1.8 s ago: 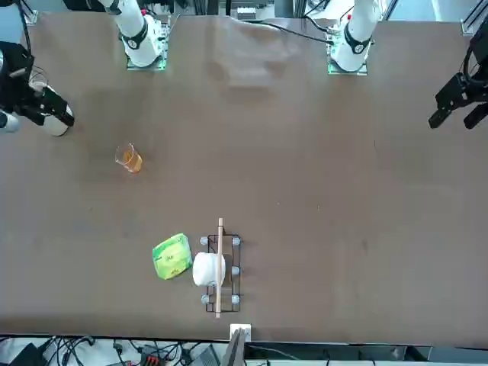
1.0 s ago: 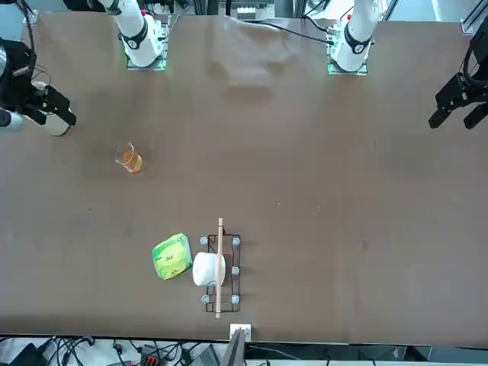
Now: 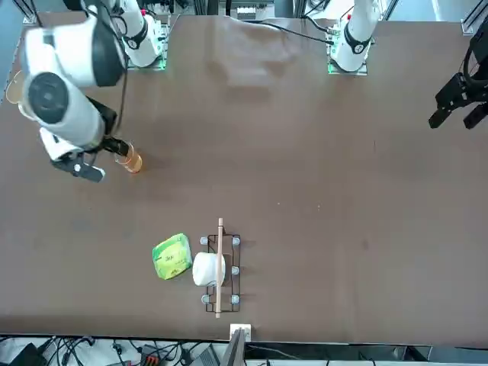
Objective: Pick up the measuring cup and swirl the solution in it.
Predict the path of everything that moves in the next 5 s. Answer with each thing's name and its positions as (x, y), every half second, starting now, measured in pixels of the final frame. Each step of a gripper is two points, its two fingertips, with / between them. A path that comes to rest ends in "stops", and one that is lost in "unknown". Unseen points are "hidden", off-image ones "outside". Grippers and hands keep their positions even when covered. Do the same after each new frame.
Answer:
left gripper: (127, 153)/(107, 150) (149, 175)/(128, 169) (152, 172)/(133, 165) (148, 165)/(130, 160) (145, 159)/(127, 155) (145, 159)/(128, 155) (145, 159)/(128, 156) (145, 159)/(128, 156) (145, 159)/(129, 156) (143, 160)/(131, 158) (140, 161)/(133, 159)

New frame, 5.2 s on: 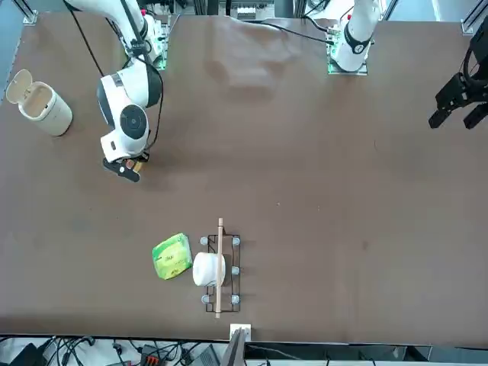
left gripper: (139, 162)/(133, 160) (138, 161)/(133, 159) (133, 158)/(129, 158) (132, 156)/(127, 156) (132, 156)/(128, 157) (133, 156)/(129, 158) (137, 157)/(134, 160) (134, 153)/(131, 155) (129, 152)/(126, 154) (128, 156)/(124, 159) (132, 157)/(129, 159)

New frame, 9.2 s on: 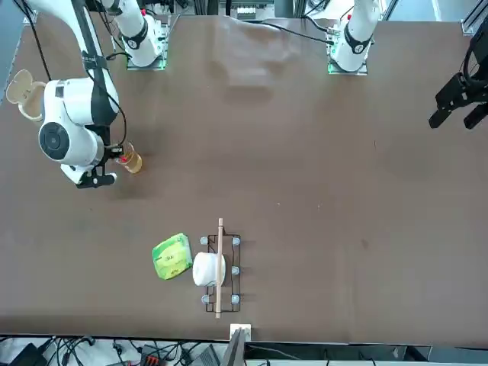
left gripper: (126, 157)/(123, 159) (130, 156)/(127, 158) (134, 155)/(131, 157) (138, 154)/(135, 156) (134, 154)/(131, 157) (133, 156)/(129, 158) (135, 158)/(130, 159) (137, 159)/(131, 160) (140, 161)/(131, 160) (144, 162)/(127, 162) (142, 165)/(122, 164)

